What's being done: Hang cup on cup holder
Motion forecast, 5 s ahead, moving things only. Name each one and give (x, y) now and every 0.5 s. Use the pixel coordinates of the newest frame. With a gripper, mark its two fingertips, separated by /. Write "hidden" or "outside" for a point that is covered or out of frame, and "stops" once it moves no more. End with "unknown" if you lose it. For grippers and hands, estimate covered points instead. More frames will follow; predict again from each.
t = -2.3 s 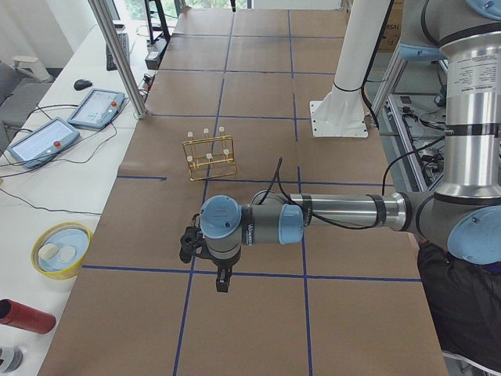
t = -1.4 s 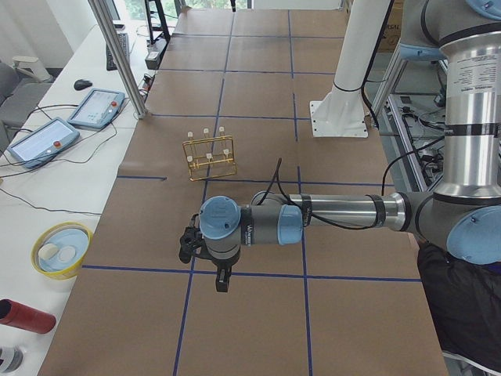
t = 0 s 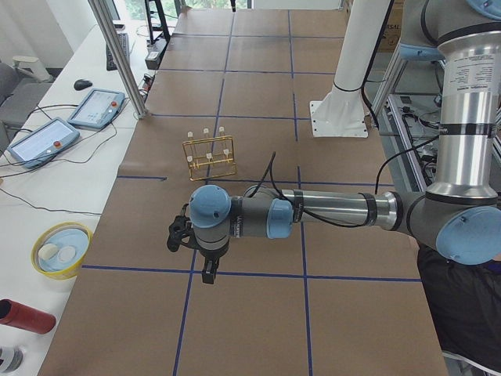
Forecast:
black robot gripper: (207, 283)/(211, 261) (196, 273)/(200, 252) (185, 263)/(189, 242) (183, 234)/(187, 215) (185, 212)/(189, 193) (194, 203)/(197, 183) (203, 196)/(206, 174) (214, 202)/(214, 180) (222, 210)/(221, 188) (224, 215)/(222, 193) (223, 219)/(222, 197)

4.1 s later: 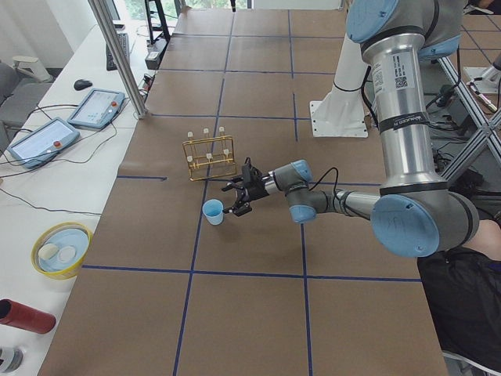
light blue cup: (213, 212) (213, 212) (213, 212) (213, 212) (210, 212) (208, 211) (207, 211) (208, 211) (208, 210) (207, 201) (206, 190)
black robot gripper: (224, 211)/(222, 190) (224, 216)/(222, 194) (223, 220)/(222, 198) (222, 224)/(221, 201) (215, 224)/(215, 202) (208, 223)/(209, 202) (206, 224)/(207, 203) (206, 225)/(207, 203) (206, 224)/(207, 203) (205, 215)/(206, 194) (203, 204)/(204, 184)

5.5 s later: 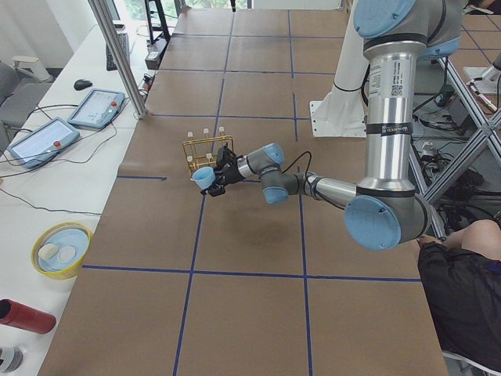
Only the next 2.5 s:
light blue cup: (204, 179) (207, 193) (222, 207) (238, 222) (247, 219) (251, 216)
black robot gripper: (202, 193)/(203, 173) (198, 178)/(201, 161) (194, 172)/(199, 156) (190, 167)/(197, 151) (184, 156)/(193, 139) (181, 150)/(191, 132)

